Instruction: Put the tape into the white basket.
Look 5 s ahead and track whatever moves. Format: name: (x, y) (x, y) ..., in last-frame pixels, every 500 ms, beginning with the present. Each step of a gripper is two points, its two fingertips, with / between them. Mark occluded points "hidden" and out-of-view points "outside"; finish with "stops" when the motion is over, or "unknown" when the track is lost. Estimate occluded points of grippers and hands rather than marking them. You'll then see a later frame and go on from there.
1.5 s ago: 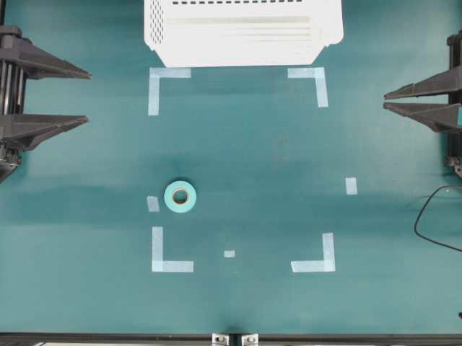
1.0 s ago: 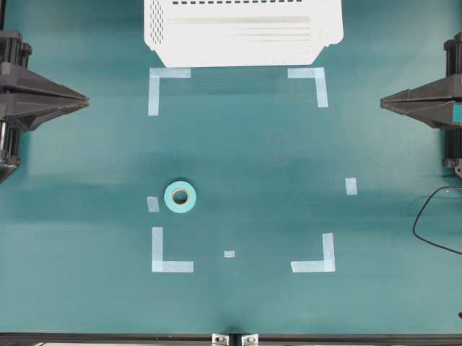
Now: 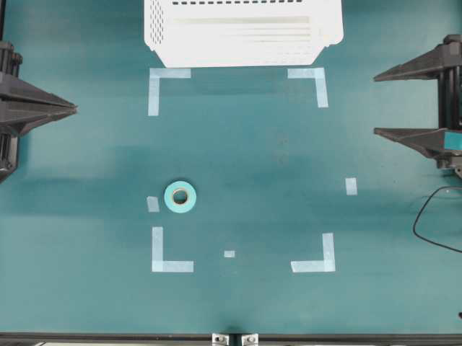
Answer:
robot's left gripper: (72, 106)/(72, 106) (64, 118)/(64, 118) (67, 126)/(67, 126) stops
robot's right gripper: (386, 137)/(381, 75) (348, 137)/(345, 76) (305, 143)/(304, 86) (269, 149)/(270, 94) (246, 160)/(246, 107) (233, 173)/(232, 120) (219, 182)/(218, 131) (209, 195)/(209, 145) (207, 207)/(208, 158) (201, 212)/(203, 163) (196, 213)/(201, 166)

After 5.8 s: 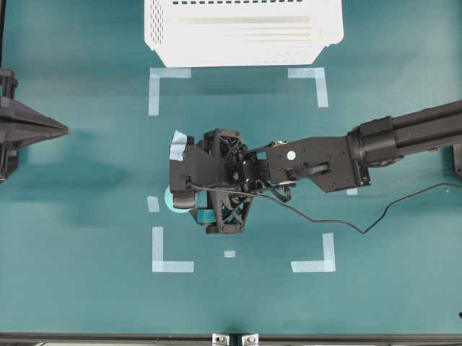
teal tape roll: (180, 197) (180, 197) (180, 197) (180, 197) (180, 196) (180, 195) (181, 192) (183, 188) (191, 144) (200, 100) (209, 55)
robot's right gripper: (188, 215)/(193, 170) (180, 217)/(184, 172) (178, 222)/(182, 177) (178, 221)/(182, 177) (174, 219)/(179, 176) (175, 212)/(177, 181) (175, 212)/(178, 180) (178, 208)/(181, 173) (182, 196)/(186, 159) (186, 152)/(192, 115) (197, 74)/(211, 40)

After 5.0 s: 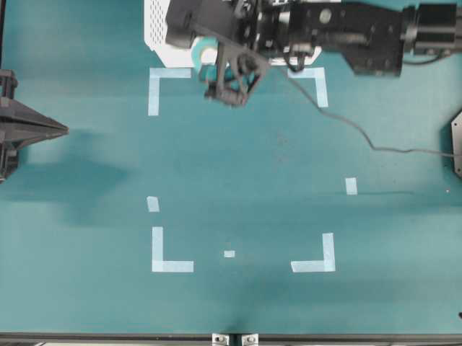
teal tape roll: (209, 55) (222, 13) hidden (240, 25) (243, 27) hidden hidden hidden (243, 27) stops
robot's right gripper: (197, 74)/(211, 40) (215, 11)/outside outside (221, 3)/outside (218, 9)/outside (201, 78)/(219, 30) (202, 164)/(209, 111) (218, 163)/(224, 108) (242, 159)/(246, 102) (268, 157)/(271, 98) (303, 156)/(302, 97)

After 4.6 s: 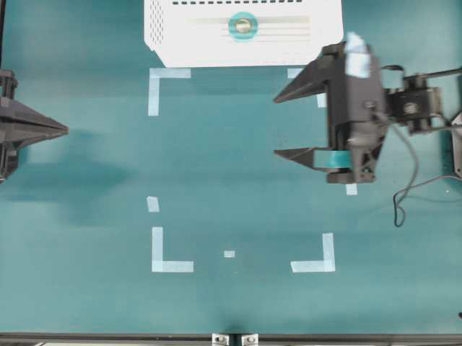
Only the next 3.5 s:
robot's right gripper: (277, 157)/(279, 98) (315, 152)/(314, 94) (368, 153)/(362, 97) (399, 154)/(391, 99) (404, 157)/(397, 105) (407, 161)/(401, 112) (406, 164)/(401, 117) (406, 166)/(401, 120)

